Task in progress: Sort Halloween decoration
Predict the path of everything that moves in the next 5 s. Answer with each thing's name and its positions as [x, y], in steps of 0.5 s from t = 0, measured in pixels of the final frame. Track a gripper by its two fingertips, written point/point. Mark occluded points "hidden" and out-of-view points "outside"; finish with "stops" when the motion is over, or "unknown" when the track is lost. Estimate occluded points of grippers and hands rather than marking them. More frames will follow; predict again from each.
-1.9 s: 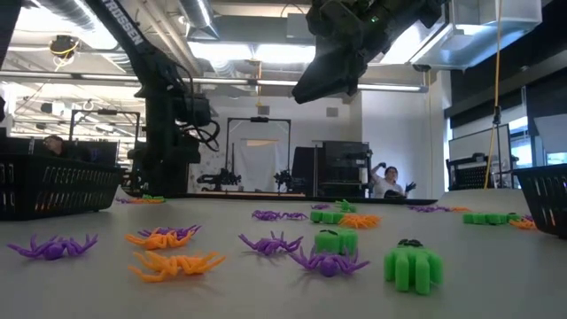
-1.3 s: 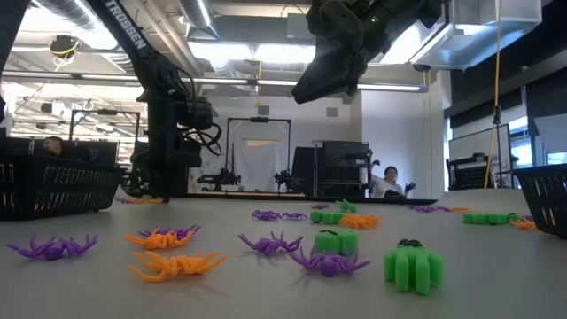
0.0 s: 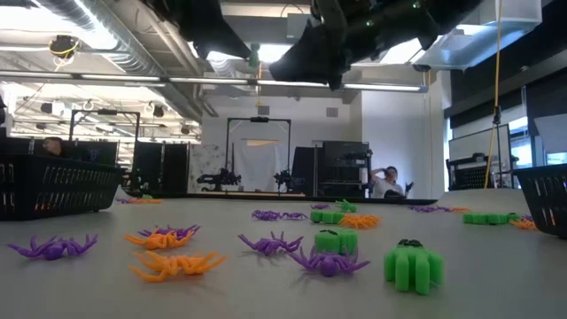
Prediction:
green toy spider: [254, 56] [255, 49] [255, 42] [256, 35] [255, 35] [255, 35] hidden [292, 204] stops
robot's left gripper: [247, 53]/[247, 53] [246, 42]/[246, 42] [249, 35]/[249, 35] [247, 36]/[247, 36] [247, 34]/[247, 34] [248, 41]/[247, 33] [231, 44]/[231, 34] [220, 75]/[221, 70] [218, 23]/[217, 11] [209, 30]/[208, 15] [212, 37]/[213, 21]
robot's right gripper: [270, 69]/[274, 76] [267, 49]/[268, 57] [253, 41]/[257, 57] [246, 46]/[249, 56] [248, 52]/[248, 53] [248, 53]/[248, 53] [256, 61]/[256, 61] [291, 106]/[292, 107] [299, 147]/[306, 149] [285, 182]/[294, 182] [292, 205]/[301, 201]

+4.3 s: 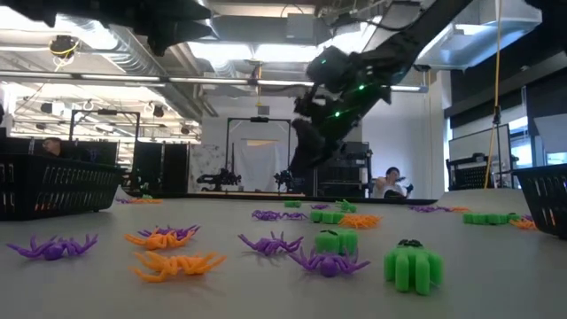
green toy spider: [292, 204] [292, 204] [293, 204] [311, 130] [449, 57] hidden hidden hidden hidden hidden hidden
green toy spider: [346, 206] [346, 206] [346, 206] [346, 206] [346, 206] [346, 206] [346, 206] [346, 206] [346, 206] [361, 171] [431, 71]
robot's left gripper: [211, 29]/[210, 14] [212, 35]/[212, 19] [212, 37]/[213, 21] [212, 42]/[212, 26] [211, 43]/[212, 27] [211, 47]/[212, 32] [210, 48]/[212, 34] [210, 51]/[212, 37] [210, 52]/[211, 38] [210, 52]/[211, 39] [209, 57]/[210, 43]
robot's right gripper: [289, 171]/[298, 171] [290, 203]/[299, 201] [295, 204]/[297, 204] [313, 128]/[314, 128] [463, 56]/[459, 60] outside [476, 92]/[465, 95] [358, 145]/[362, 147] [344, 219]/[346, 215] [360, 173]/[360, 173] [465, 43]/[462, 48]

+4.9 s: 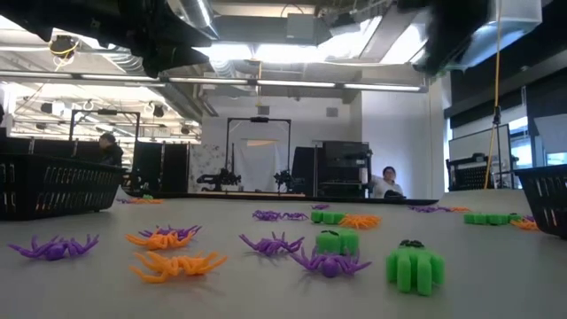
green toy spider: [480, 218] [480, 218] [480, 218] [480, 218] [480, 218] [480, 218] [481, 218] [481, 212] [484, 187] [491, 156] hidden
robot's right gripper: [433, 71]/[433, 72] outside [508, 41]/[503, 45] [489, 158]/[486, 159] [466, 181]/[463, 184] [460, 191]/[456, 193] [481, 223]/[474, 222] [475, 221]/[473, 221] [465, 191]/[464, 191] [534, 112]/[533, 112] outside

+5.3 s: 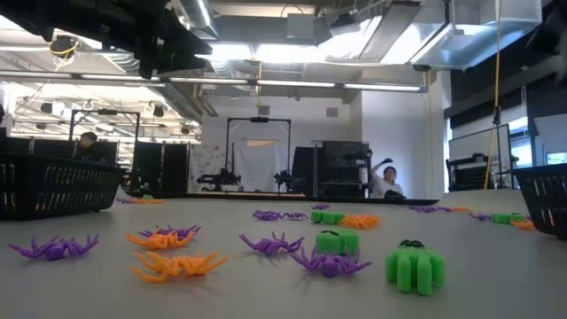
orange toy spider: [152, 201] [152, 201] [152, 201] [152, 201] [152, 201] [153, 200] [154, 200] [164, 165] [84, 121] hidden hidden
robot's left gripper: [206, 62]/[212, 51] [198, 109]/[207, 106] [175, 147]/[180, 148] [156, 180]/[162, 182] [153, 186]/[161, 189] [151, 193]/[158, 195] [146, 205]/[151, 206] [153, 161]/[153, 161] [76, 125]/[76, 125] [91, 135]/[89, 132] [140, 150]/[148, 150]
robot's right gripper: outside [449, 92]/[449, 92] [374, 100]/[374, 100] [351, 93]/[350, 94] [350, 93]/[350, 93] [350, 92]/[350, 93] [354, 93]/[354, 93] [358, 104]/[358, 105] [354, 96]/[353, 97] [346, 87]/[346, 87] [345, 83]/[345, 83]

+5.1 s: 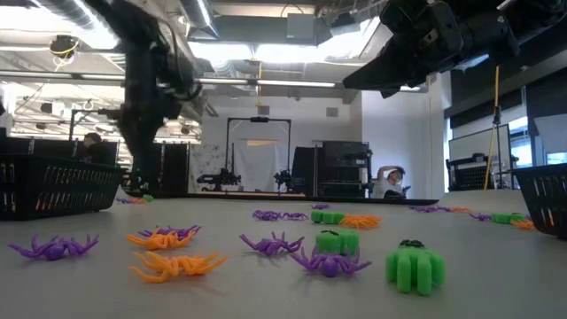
purple toy spider: hidden hidden hidden hidden hidden hidden hidden hidden hidden [158, 182] [125, 128]
robot's left gripper: [135, 156]/[144, 157] [129, 188]/[134, 192] [132, 197]/[136, 200] [133, 200]/[135, 201] [147, 175]/[147, 175] [171, 168]/[173, 168] [149, 189]/[157, 192] [149, 196]/[157, 199] [149, 201]/[152, 202] [167, 183]/[167, 183] [166, 122]/[166, 122]

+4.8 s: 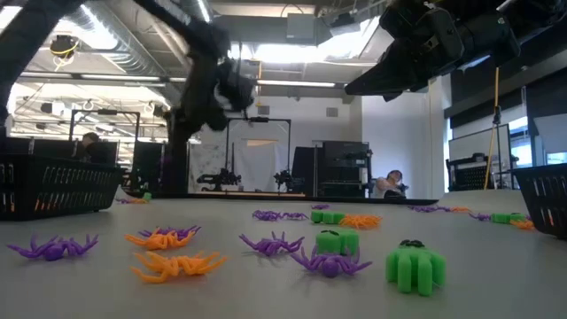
purple toy spider: [167, 158] [62, 83] hidden hidden hidden hidden hidden hidden hidden hidden hidden
robot's left gripper: [170, 154]/[170, 154] [105, 76]/[105, 76] outside outside outside outside outside [101, 103]/[89, 101] [159, 130]/[159, 130] [141, 162]/[144, 162] [129, 187]/[134, 186]
robot's right gripper: [347, 90]/[347, 91] [348, 89]/[347, 89] [347, 88]/[347, 88] [347, 88]/[347, 88] [347, 88]/[347, 88] [347, 89]/[347, 89] [347, 89]/[347, 89] [347, 89]/[347, 89] [347, 89]/[347, 89] [348, 89]/[347, 90] [353, 101]/[353, 101]

